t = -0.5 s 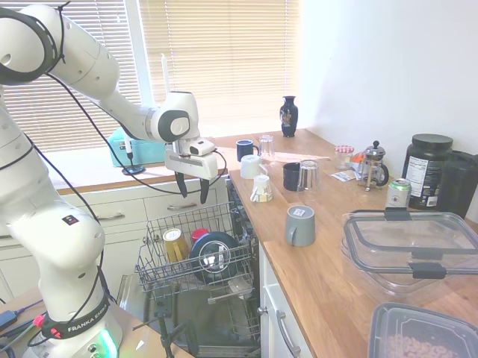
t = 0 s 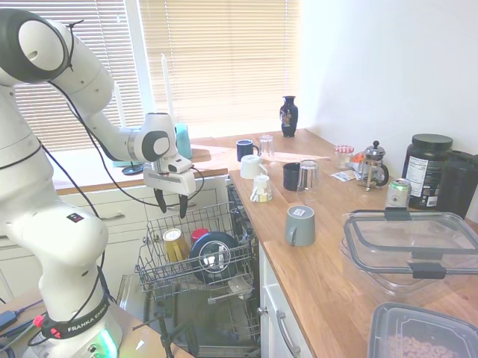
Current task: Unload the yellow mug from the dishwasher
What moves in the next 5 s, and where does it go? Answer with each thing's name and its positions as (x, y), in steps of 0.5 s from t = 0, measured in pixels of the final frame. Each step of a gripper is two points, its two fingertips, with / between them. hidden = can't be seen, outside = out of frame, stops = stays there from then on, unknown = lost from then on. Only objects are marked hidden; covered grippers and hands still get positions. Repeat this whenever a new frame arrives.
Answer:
yellow mug: (176, 246) (176, 246) (176, 246) (176, 246) (176, 246) (176, 246) (176, 246) (177, 246) (178, 245) (177, 239) (178, 208)
gripper: (182, 216)/(164, 212) (184, 224)/(165, 225) (185, 232)/(166, 234) (192, 243)/(173, 247) (189, 245)/(170, 249) (188, 254)/(169, 259) (188, 253)/(170, 258) (186, 254)/(174, 257) (181, 254)/(179, 255) (178, 247)/(176, 248) (177, 218)/(175, 218)

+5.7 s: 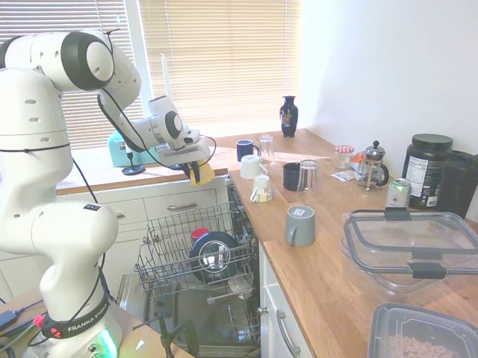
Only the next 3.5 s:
yellow mug: (199, 171) (211, 176) (223, 187) (235, 198) (246, 205) (256, 204) (266, 204) (272, 204)
gripper: (197, 179)/(195, 179) (207, 184)/(205, 184) (209, 200)/(207, 200) (228, 208)/(226, 207) (237, 213)/(235, 212) (254, 206)/(252, 206) (261, 211)/(258, 210) (262, 211)/(260, 210)

